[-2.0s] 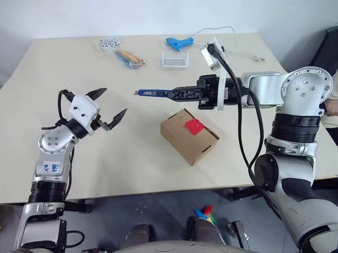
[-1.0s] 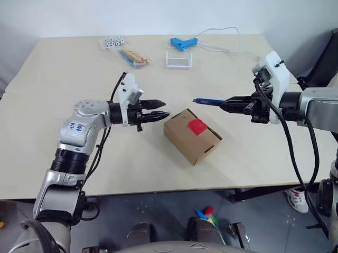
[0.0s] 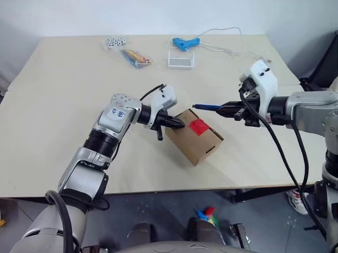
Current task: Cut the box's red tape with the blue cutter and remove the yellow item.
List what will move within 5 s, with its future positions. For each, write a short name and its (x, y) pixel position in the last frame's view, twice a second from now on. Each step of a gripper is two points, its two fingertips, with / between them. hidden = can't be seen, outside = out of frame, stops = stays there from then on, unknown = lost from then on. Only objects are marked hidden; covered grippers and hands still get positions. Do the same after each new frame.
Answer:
blue box cutter: (214, 109) (213, 112) (214, 112) (218, 116) (222, 119) (226, 122) (223, 121) (231, 128) (241, 131) (251, 131) (261, 130)
right gripper: (215, 109)/(215, 111) (213, 112)/(213, 114) (214, 113)/(214, 115) (219, 116)/(219, 119) (223, 119)/(223, 122) (229, 122)/(229, 125) (225, 121)/(225, 124) (231, 128)/(231, 131) (242, 132)/(241, 135) (253, 133)/(251, 136) (264, 134)/(261, 137)

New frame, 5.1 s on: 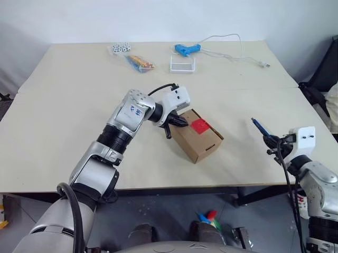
blue box cutter: (262, 130) (259, 134) (256, 136) (263, 140) stops
left gripper: (188, 123)/(188, 125) (186, 122)/(186, 124) (183, 121)/(183, 123) (163, 108)/(163, 110) (168, 133)/(168, 135) (174, 133)/(174, 135) (169, 130)/(169, 132) (162, 122)/(162, 124) (181, 123)/(181, 125) (185, 131)/(185, 133) (185, 132)/(185, 134)
right gripper: (267, 134)/(263, 138) (267, 122)/(255, 129) (269, 102)/(247, 116) (233, 113)/(226, 121) (217, 124)/(215, 126) (215, 134)/(214, 136) (218, 136)/(217, 138) (232, 122)/(228, 126) (226, 117)/(209, 127) (219, 126)/(202, 134) (222, 127)/(206, 135)

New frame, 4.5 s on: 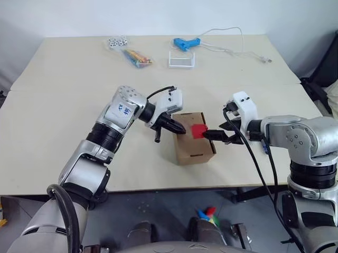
cardboard box with red tape: (194, 138) (195, 139) (197, 140) (199, 140) (202, 140) (202, 140) (202, 140) (201, 140) (196, 141) stops
blue box cutter: (264, 139) (264, 140) (265, 141) (266, 142) (266, 142) (265, 142) (265, 142) (262, 141) (255, 139) (254, 138) (256, 140)
left gripper: (185, 131)/(185, 133) (185, 132)/(185, 134) (185, 134)/(185, 136) (188, 131)/(188, 133) (190, 129)/(190, 131) (189, 130)/(189, 132) (189, 131)/(189, 134) (186, 135)/(186, 137) (180, 137)/(180, 139) stops
right gripper: (219, 126)/(202, 134) (222, 127)/(206, 135) (226, 128)/(209, 137) (232, 136)/(216, 144) (241, 148)/(224, 154) (243, 140)/(227, 146) (235, 136)/(225, 141) (222, 142)/(219, 143) (218, 144)/(213, 141) (215, 144)/(210, 140) (214, 145)/(210, 143)

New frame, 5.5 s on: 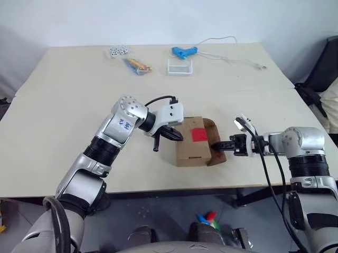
cardboard box with red tape: (199, 142) (205, 140) (210, 133) (209, 128) (202, 129) (199, 130) (198, 131) (198, 131) (196, 132) (198, 138) (198, 141)
blue box cutter: (259, 141) (265, 142) (267, 142) (269, 143) (269, 142) (266, 140) (268, 140) stops
left gripper: (183, 138)/(183, 140) (187, 137)/(187, 139) (189, 133)/(189, 135) (186, 133)/(186, 135) (176, 137)/(176, 139) (170, 123)/(170, 125) (176, 104)/(177, 106) (202, 114)/(202, 116) (199, 118)/(199, 121) (182, 128)/(182, 130) (168, 134)/(168, 136)
right gripper: (213, 147)/(211, 146) (220, 143)/(218, 143) (226, 132)/(223, 132) (222, 124)/(220, 124) (213, 122)/(211, 122) (212, 124)/(210, 125) (213, 125)/(211, 125) (213, 124)/(211, 124) (214, 126)/(212, 126) (220, 130)/(219, 131) (225, 135)/(224, 137)

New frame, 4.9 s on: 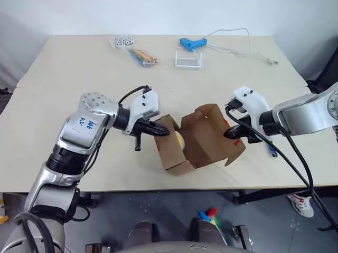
cardboard box with red tape: (198, 140) (200, 145) (198, 146) (202, 139) (205, 139) (207, 140) (209, 140) (211, 140) (210, 143) (204, 144) (199, 142)
yellow and white plush toy: (175, 142) (178, 144) (183, 143) (183, 141) (184, 140) (185, 140) (186, 140) (187, 139) (186, 132) (191, 104) (118, 85)
left gripper: (170, 132)/(170, 134) (164, 141)/(164, 143) (167, 146)/(167, 148) (167, 144)/(167, 147) (162, 132)/(163, 137) (156, 120)/(158, 128) (183, 107)/(180, 130) (193, 127)/(188, 147) (193, 126)/(189, 140) (196, 95)/(197, 105) (118, 79)/(124, 84)
right gripper: (225, 134)/(223, 135) (227, 142)/(226, 143) (221, 144)/(219, 145) (233, 125)/(209, 132) (242, 127)/(227, 145) (252, 129)/(246, 158) (266, 135)/(260, 167) (280, 149)/(265, 180) (281, 143)/(264, 172) (279, 128)/(266, 158) (264, 106)/(258, 137)

